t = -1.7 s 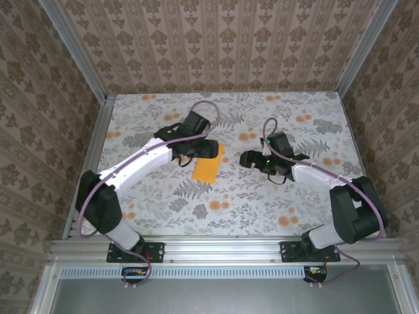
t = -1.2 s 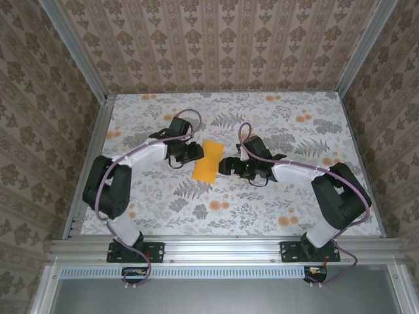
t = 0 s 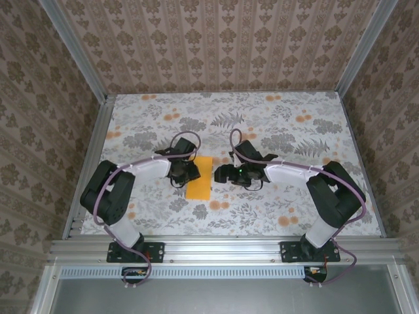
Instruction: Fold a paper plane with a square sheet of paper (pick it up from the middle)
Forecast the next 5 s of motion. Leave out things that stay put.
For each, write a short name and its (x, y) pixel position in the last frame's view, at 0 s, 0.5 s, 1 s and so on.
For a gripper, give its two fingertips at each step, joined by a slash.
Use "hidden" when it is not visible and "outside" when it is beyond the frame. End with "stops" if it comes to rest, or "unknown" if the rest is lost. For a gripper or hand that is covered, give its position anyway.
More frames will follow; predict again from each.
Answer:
robot's left gripper: (190, 179)/(196, 176) (186, 179)/(194, 174) (183, 194)/(192, 190) (193, 194)/(200, 191) (190, 185)/(197, 182) (194, 179)/(196, 178) stops
robot's right gripper: (216, 179)/(231, 182) (213, 183)/(228, 186) (214, 183)/(229, 186) (216, 182)/(232, 185) (218, 179)/(234, 184) (214, 180)/(228, 185) (211, 186)/(225, 191) (209, 188)/(222, 193) (205, 186)/(217, 192) (205, 183)/(214, 189) (206, 179)/(214, 183)

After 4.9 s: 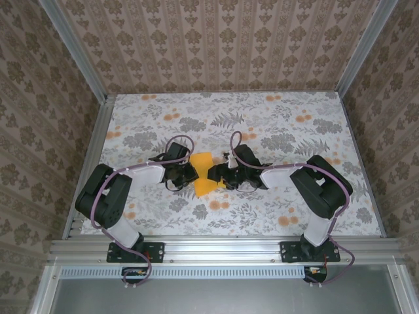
orange paper sheet: (205, 174) (205, 174) (209, 180) stops
robot's left gripper: (193, 180)/(195, 178) (193, 180)/(195, 178) (195, 175)/(199, 173) (199, 173)/(201, 171) stops
robot's right gripper: (206, 178)/(214, 183) (212, 185)/(216, 188) (221, 190)/(221, 190) (225, 194)/(225, 194) (216, 189)/(216, 189) (210, 188)/(210, 188) stops

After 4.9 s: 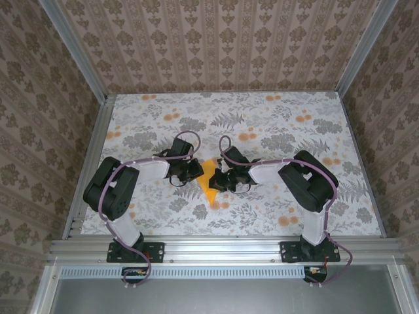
robot's left gripper: (200, 175)/(201, 174) (192, 171)/(195, 169) (185, 174)/(188, 173) (201, 183)/(203, 182) (203, 183)/(205, 183) (205, 183)/(205, 182) (204, 186)/(204, 186) stops
robot's right gripper: (209, 188)/(209, 188) (204, 184)/(210, 187) (208, 187)/(209, 187) (208, 187)/(209, 187) (209, 188)/(209, 188) (209, 188)/(209, 188) (208, 188)/(208, 188) (209, 188)/(209, 188) (210, 198)/(211, 198) (211, 199)/(211, 200) (212, 204)/(212, 204)

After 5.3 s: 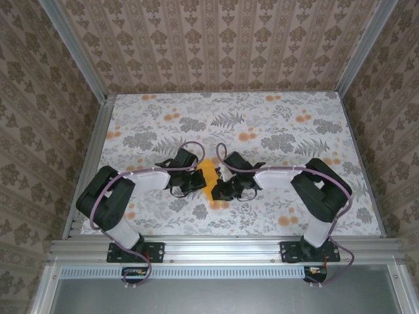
robot's left gripper: (203, 186)/(203, 186) (203, 186)/(203, 186) (202, 186)/(202, 186) (198, 186)/(200, 185) (204, 196)/(205, 195) (203, 197)/(203, 197) stops
robot's right gripper: (212, 199)/(213, 200) (212, 183)/(213, 183) (215, 182)/(216, 182) (215, 184)/(216, 184) (212, 186)/(213, 186) (212, 182)/(214, 183) (211, 187)/(212, 187) (212, 185)/(213, 185) (220, 173)/(221, 173) (208, 185)/(208, 185) (210, 186)/(211, 186)

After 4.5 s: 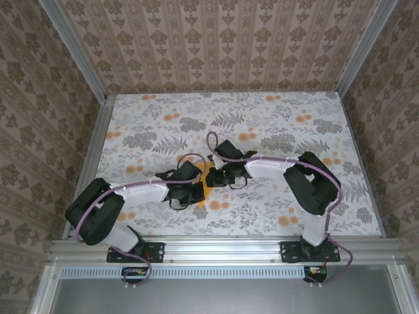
orange paper sheet: (204, 181) (204, 179) (211, 173) stops
robot's left gripper: (201, 199)/(201, 199) (200, 197)/(200, 196) (204, 191)/(206, 191) (207, 192)/(208, 192) (208, 192)/(208, 192) (208, 192)/(208, 192) (208, 193)/(208, 193) (208, 193)/(208, 193) (208, 187)/(212, 186) (205, 184)/(208, 183) (204, 184)/(205, 184)
robot's right gripper: (208, 185)/(208, 185) (210, 186)/(210, 186) (219, 179)/(219, 180) (219, 180)/(219, 180) (220, 181)/(220, 181) (212, 188)/(212, 189) (214, 187)/(214, 187) (225, 174)/(225, 174) (229, 166)/(237, 168) (226, 170)/(238, 175) (221, 174)/(231, 180)

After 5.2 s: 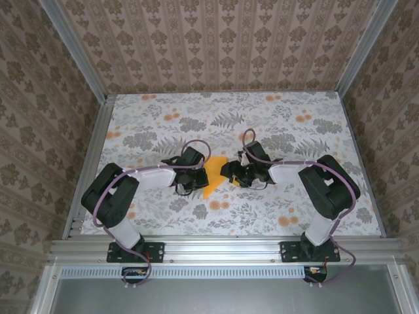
orange paper sheet: (214, 175) (214, 175) (214, 174) (214, 174) (219, 170) (225, 167) (227, 165) (228, 163) (229, 162) (227, 165) (226, 169)
robot's left gripper: (204, 184)/(205, 184) (204, 184)/(205, 184) (204, 184)/(206, 183) (205, 184)/(206, 184) (202, 184)/(206, 182) (196, 171)/(209, 170) (188, 169)/(202, 172) (184, 165)/(199, 170) (187, 166)/(203, 172) (200, 172)/(212, 179) (210, 172)/(217, 179)
robot's right gripper: (220, 175)/(229, 181) (220, 176)/(226, 181) (219, 175)/(225, 180) (218, 175)/(222, 178) (222, 178)/(222, 178) (232, 169)/(232, 169) (218, 164)/(218, 165) (222, 160)/(222, 160) (233, 158)/(233, 158) (225, 166)/(225, 166) (224, 171)/(224, 171)

